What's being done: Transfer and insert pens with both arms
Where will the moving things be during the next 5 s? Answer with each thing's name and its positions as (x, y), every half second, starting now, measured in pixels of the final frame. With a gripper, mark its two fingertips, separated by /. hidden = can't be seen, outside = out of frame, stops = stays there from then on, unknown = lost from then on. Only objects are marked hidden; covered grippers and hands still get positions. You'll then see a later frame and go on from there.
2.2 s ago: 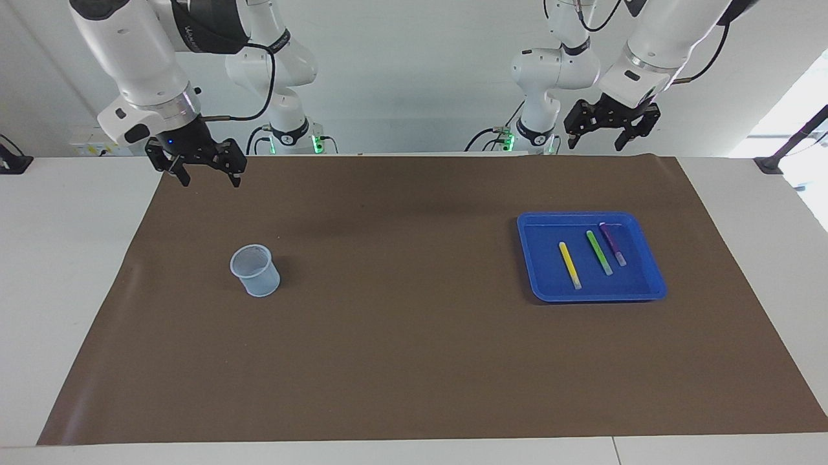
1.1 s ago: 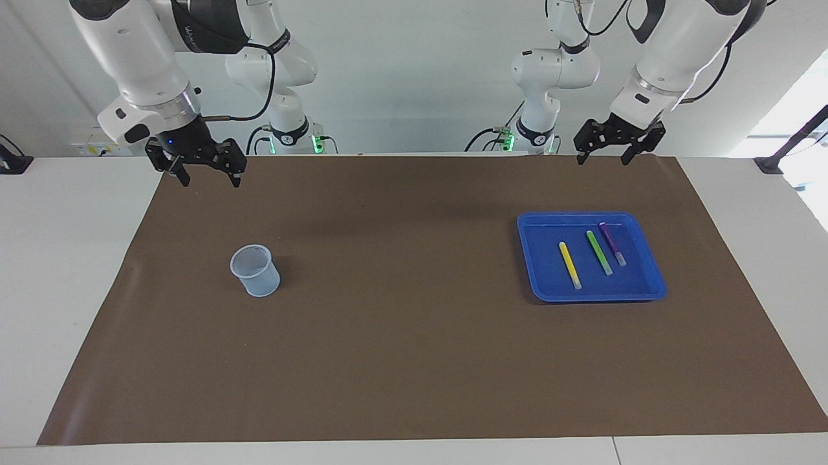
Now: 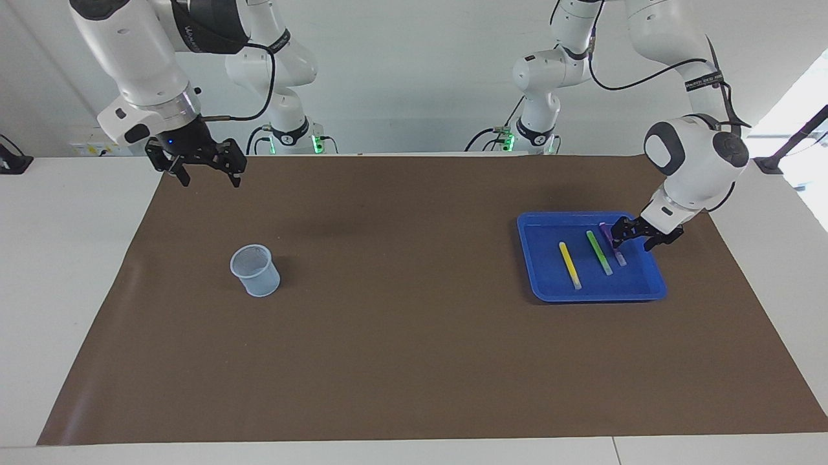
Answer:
robot's left gripper: (617, 247)/(648, 249) (610, 251)/(635, 253) (609, 251)/(631, 253) (610, 251)/(630, 252) stops

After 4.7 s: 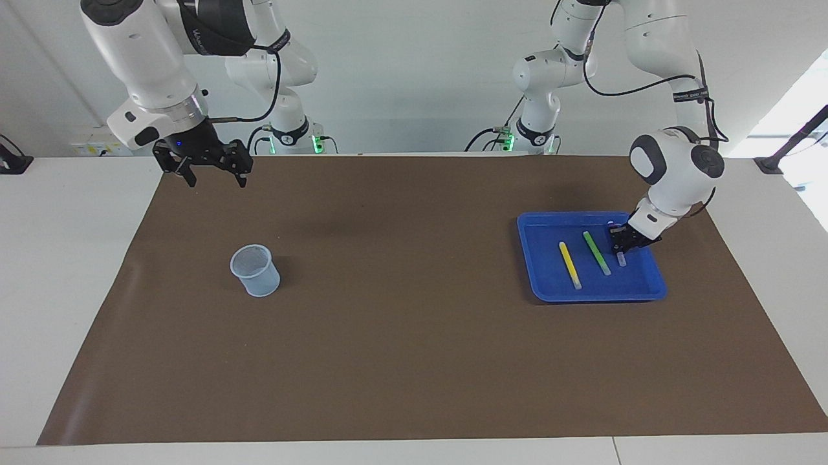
purple pen: (617, 243) (619, 229) (556, 194) (483, 161) (430, 150) (408, 151) (409, 153) (409, 153) (409, 154) (409, 154) (385, 168)
robot's left gripper: (617, 253)/(622, 253) (622, 240)/(628, 240) (572, 211)/(576, 208) (483, 167)/(485, 162) (427, 162)/(426, 156) (413, 160)/(411, 155) (415, 163)/(413, 157) stops
robot's right gripper: (195, 183)/(241, 184) (207, 183)/(252, 181) (248, 183)/(288, 173) (312, 170)/(346, 150) (366, 155)/(398, 135) (385, 155)/(419, 137) (375, 149)/(411, 131) (375, 152)/(412, 133) (381, 152)/(409, 139) (393, 150)/(400, 147) (382, 158)/(389, 155)

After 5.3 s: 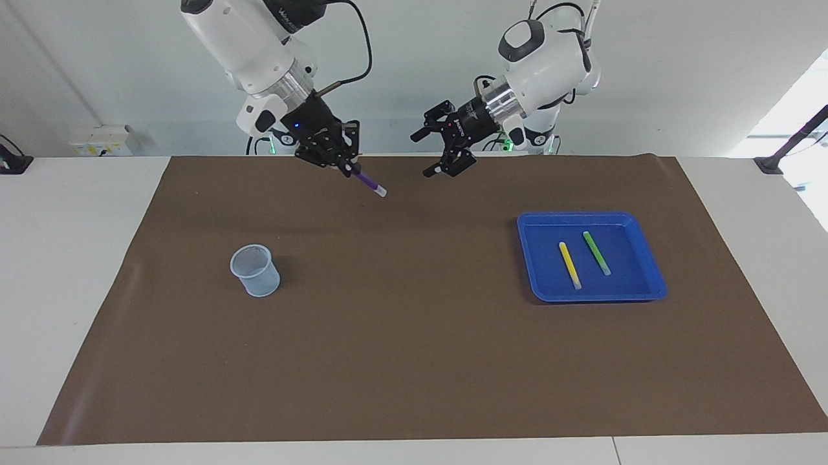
purple pen: (365, 180) (284, 209) (250, 232) (241, 240) (241, 248) (242, 254) (242, 258) (247, 260) (254, 260) stops
robot's left gripper: (424, 173)/(413, 142) (460, 191)/(449, 159) (496, 196)/(496, 169) (549, 198)/(559, 178) (585, 205)/(608, 193) (601, 243)/(631, 236) (596, 264)/(623, 260) (591, 262)/(614, 258) (590, 260)/(611, 257) (590, 258)/(608, 255) (596, 258)/(602, 257)
robot's right gripper: (350, 174)/(357, 172) (268, 204)/(276, 202) (235, 224)/(244, 222) (226, 232)/(234, 230) (228, 241)/(236, 238) (227, 248)/(235, 245) (230, 253)/(238, 250) (233, 254)/(240, 251) (218, 255)/(250, 245) (198, 254)/(240, 242) (175, 226)/(221, 221)

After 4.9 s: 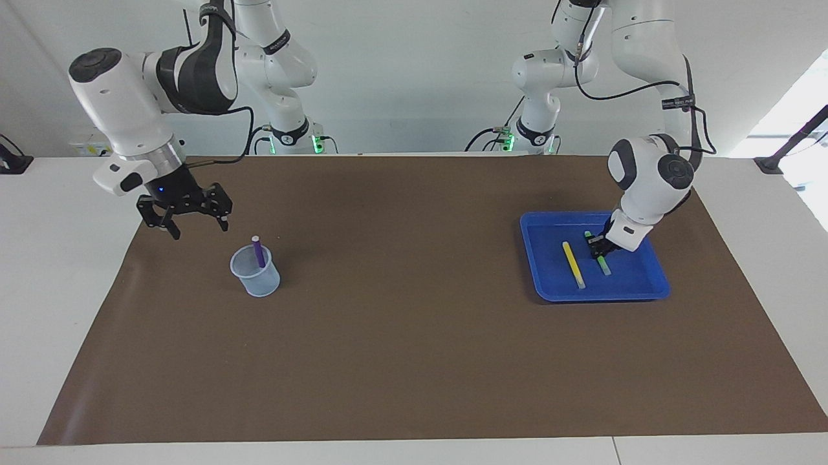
green pen: (598, 253) (599, 252) (604, 247) (566, 221) (527, 195) (488, 168) (431, 148) (396, 134) stops
robot's left gripper: (596, 258)/(602, 257) (597, 258)/(602, 257) (603, 251)/(608, 250) (602, 237)/(607, 235) (553, 212)/(555, 208) (490, 175)/(490, 169) (433, 155)/(432, 149) (397, 140)/(396, 134) stops
robot's right gripper: (179, 235)/(223, 228) (195, 206)/(240, 206) (194, 182)/(241, 184) (178, 157)/(227, 160) (182, 159)/(231, 162) (208, 159)/(253, 157) (268, 155)/(306, 139) (334, 155)/(370, 135) (363, 145)/(399, 124) (361, 136)/(398, 117) (362, 135)/(399, 116)

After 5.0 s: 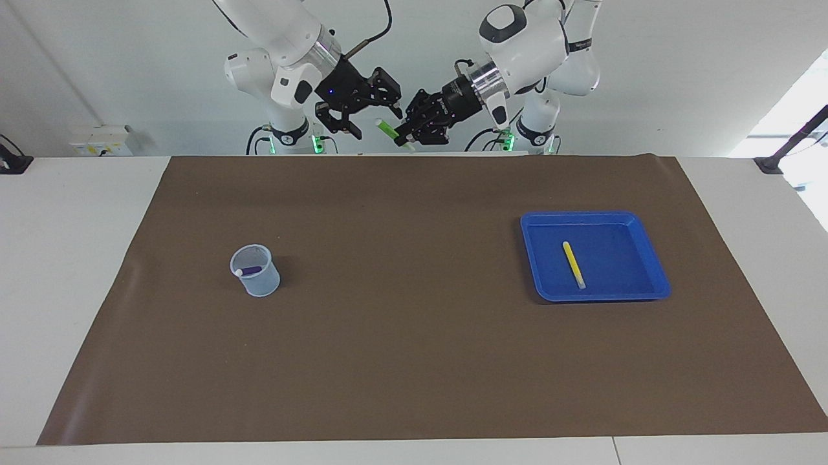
green pen: (396, 134) (396, 134) (396, 136) (380, 144) (318, 190) (252, 216) (238, 235) (237, 248) (238, 253) (236, 255) (240, 261)
robot's left gripper: (396, 142)/(394, 136) (397, 142)/(395, 136) (397, 142)/(395, 137) (402, 148)/(394, 130) (441, 174)/(421, 142) (471, 190)/(453, 160) (507, 197)/(500, 170) (538, 196)/(545, 176) (557, 222)/(574, 202) (567, 250)/(590, 231) (567, 270)/(598, 263)
robot's right gripper: (362, 135)/(399, 116) (375, 136)/(394, 126) (383, 133)/(390, 129) (371, 141)/(379, 138) (310, 184)/(318, 182) (231, 210)/(240, 207) (227, 227)/(235, 224) (226, 244)/(234, 241) (228, 247)/(236, 244) stops

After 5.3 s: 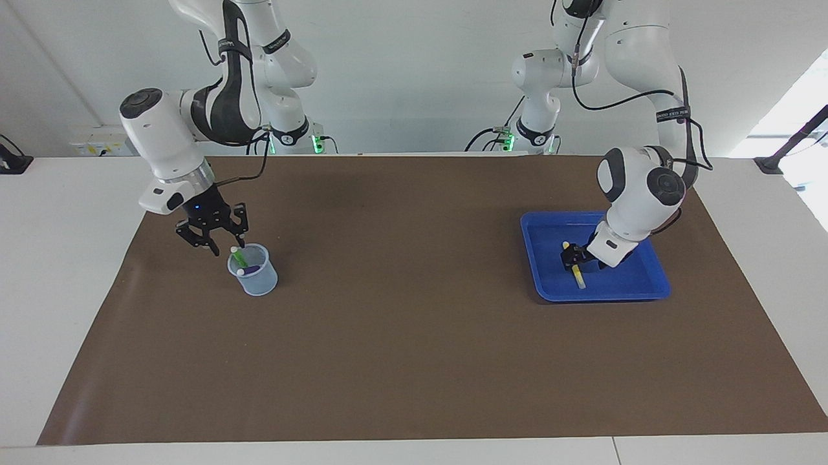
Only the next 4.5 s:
yellow pen: (573, 265) (573, 265) (578, 265) (578, 264) (580, 260) (583, 249) (571, 221) (520, 174) (452, 142) (407, 127)
robot's left gripper: (568, 269)/(600, 268) (565, 270)/(590, 270) (576, 271)/(582, 271) (576, 271)/(582, 271) (577, 267)/(583, 266) (580, 257)/(587, 257) (574, 229)/(580, 229) (520, 179)/(523, 176) (457, 149)/(457, 144) (405, 135)/(405, 129)
robot's right gripper: (219, 253)/(241, 247) (199, 254)/(241, 243) (178, 236)/(223, 228) (186, 205)/(234, 202) (193, 191)/(242, 189) (185, 175)/(235, 175) (181, 163)/(229, 164) (187, 164)/(233, 164) (188, 165)/(236, 164) (254, 166)/(298, 156)

